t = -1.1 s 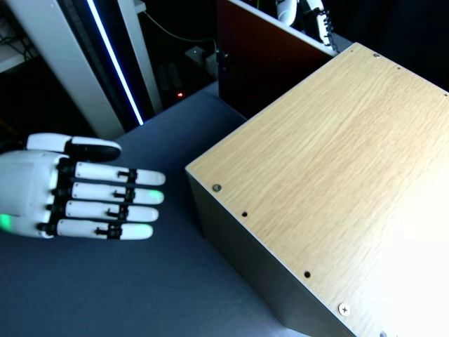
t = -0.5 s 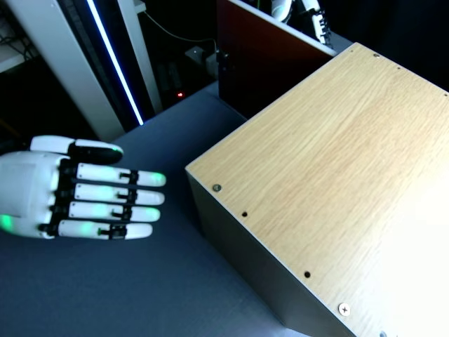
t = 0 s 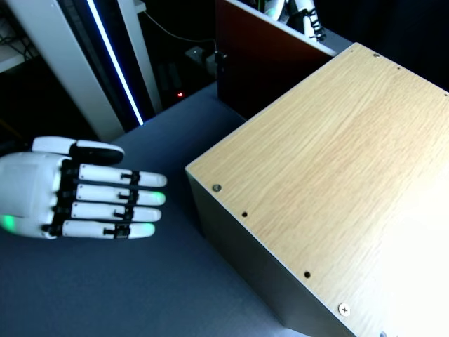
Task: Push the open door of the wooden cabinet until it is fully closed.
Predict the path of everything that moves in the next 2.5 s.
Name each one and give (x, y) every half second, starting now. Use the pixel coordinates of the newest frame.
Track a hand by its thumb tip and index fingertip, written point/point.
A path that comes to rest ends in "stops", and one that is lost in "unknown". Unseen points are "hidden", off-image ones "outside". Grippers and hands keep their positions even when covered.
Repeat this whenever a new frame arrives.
reddish-brown cabinet door: (267, 79) (249, 95) (243, 111) (244, 120) (250, 139) hidden
right robot hand: (269, 21)/(311, 46) (253, 29)/(290, 61) (246, 39)/(284, 72) (240, 53)/(277, 82) (241, 65)/(275, 94) (244, 61)/(276, 98)

